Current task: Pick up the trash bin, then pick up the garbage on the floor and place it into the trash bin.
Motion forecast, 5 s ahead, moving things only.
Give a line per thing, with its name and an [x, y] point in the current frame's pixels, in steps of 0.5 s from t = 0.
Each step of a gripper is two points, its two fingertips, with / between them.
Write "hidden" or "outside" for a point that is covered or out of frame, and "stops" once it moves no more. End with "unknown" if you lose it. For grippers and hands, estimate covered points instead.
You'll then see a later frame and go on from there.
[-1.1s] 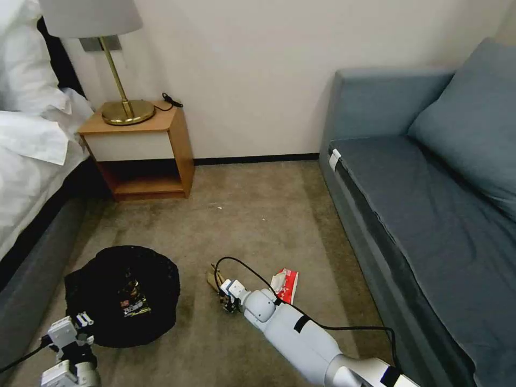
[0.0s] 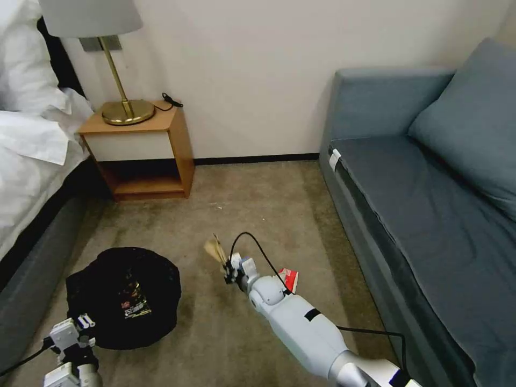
crumpled brown paper: [216, 252] [170, 232] [131, 265] [139, 285] [151, 297] [152, 297] stops
red and white wrapper: [284, 289] [284, 289] [284, 289] [284, 289] [284, 289] [284, 289] [284, 289] [284, 289] [285, 287] [279, 276] [252, 255]
robot's left gripper: [75, 302]/[77, 301] [79, 300]/[80, 300] [80, 300]/[81, 299] [81, 299]/[82, 298] [79, 300]/[81, 300] [82, 299]/[83, 298] [84, 299]/[86, 298] stops
robot's right gripper: [224, 265]/[224, 265] [174, 248]/[174, 248] [141, 293]/[141, 294] [153, 296]/[146, 302] [170, 275]/[148, 295] [238, 246]/[213, 261] [290, 259]/[268, 268] [300, 272]/[276, 279] [290, 281]/[277, 284] [283, 279]/[283, 279] [251, 255]/[251, 255]

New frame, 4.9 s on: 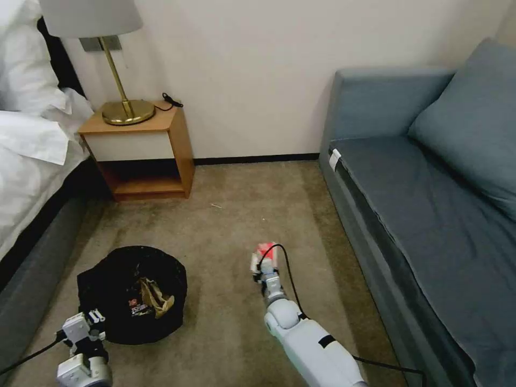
trash bin with black liner: [132, 295] [132, 295] [131, 295] [132, 297] [133, 298] [132, 285] [131, 271] [123, 275] [125, 277] stops
crumpled brown paper: [156, 297] [156, 297] [156, 298] [154, 303] [152, 308] [149, 291] [147, 274] [139, 279] stops
red and white wrapper: [264, 258] [201, 242] [149, 268] [148, 279] [148, 289] [142, 289] [137, 288] [127, 294] stops
robot's left gripper: [86, 298]/[88, 297] [87, 298]/[88, 297] [85, 298]/[87, 297] [86, 298]/[87, 298] [87, 301]/[89, 300] [81, 295]/[82, 294] [96, 300]/[97, 299] [89, 310]/[89, 309] [84, 308]/[94, 292] [34, 278]/[73, 247] [79, 243]/[122, 231]
robot's right gripper: [266, 261]/[266, 261] [196, 242]/[196, 242] [143, 275]/[142, 275] [145, 288]/[144, 289] [147, 280]/[130, 299] [179, 225]/[146, 240] [218, 208]/[189, 212] [214, 214]/[186, 219] [222, 216]/[194, 221] [229, 214]/[200, 219] [276, 214]/[247, 214]

